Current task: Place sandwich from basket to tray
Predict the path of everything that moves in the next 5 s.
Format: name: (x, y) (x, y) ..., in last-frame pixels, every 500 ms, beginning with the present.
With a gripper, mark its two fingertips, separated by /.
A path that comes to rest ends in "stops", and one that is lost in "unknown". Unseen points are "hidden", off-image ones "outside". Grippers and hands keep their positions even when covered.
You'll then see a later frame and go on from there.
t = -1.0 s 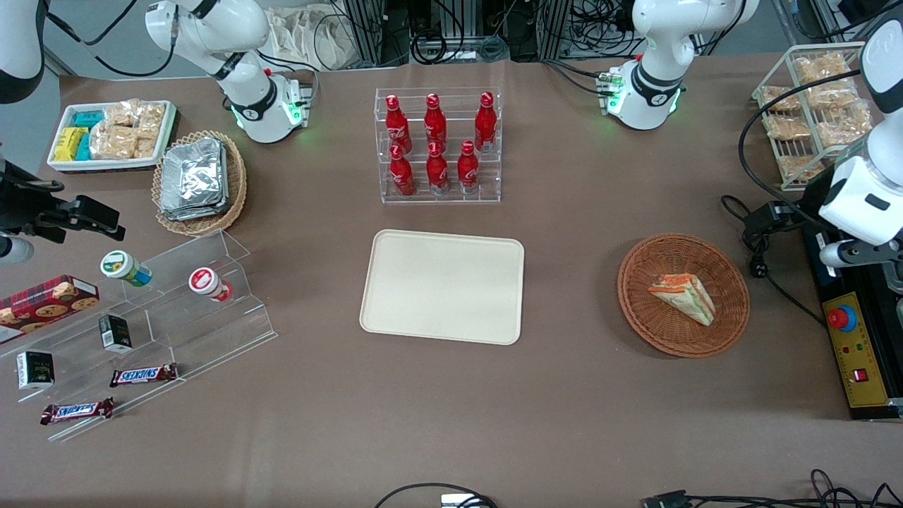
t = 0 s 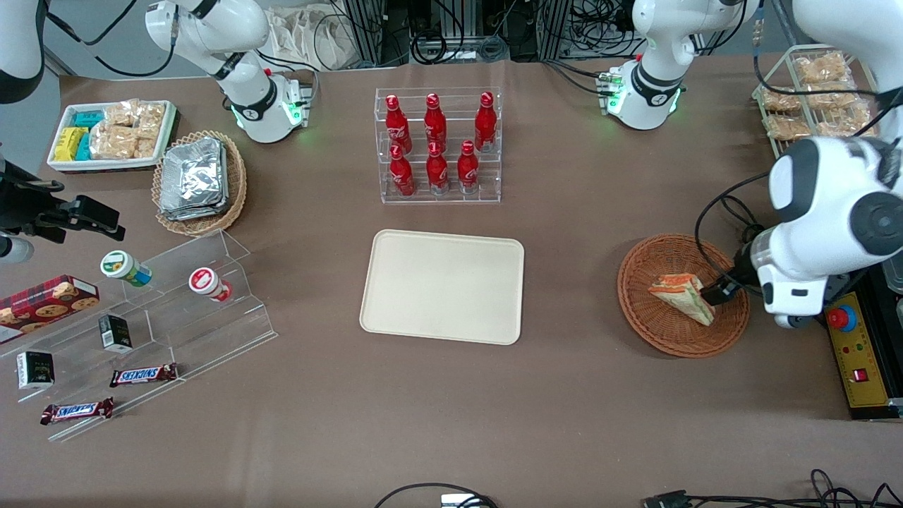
wrapped triangular sandwich: (684, 296) (684, 296) (684, 296) (683, 301) (698, 278) hidden hidden hidden hidden hidden (491, 303)
gripper: (705, 293)/(736, 262) (691, 300)/(707, 265) (680, 303)/(693, 269) (678, 310)/(686, 292) (698, 277)/(705, 271) (607, 255)/(617, 253) (502, 264)/(510, 264) (496, 277)/(504, 277) (490, 290)/(497, 290) (480, 298)/(513, 300) (501, 297)/(543, 297)

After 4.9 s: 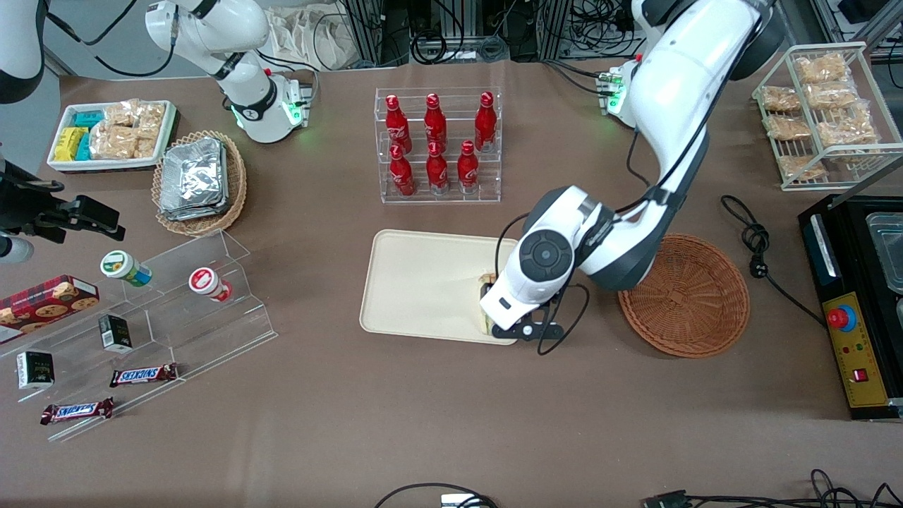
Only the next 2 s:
gripper: (497, 300)/(539, 300) (554, 265)/(599, 264) (661, 248)/(713, 247) (760, 262)/(814, 260) (763, 273)/(817, 268)

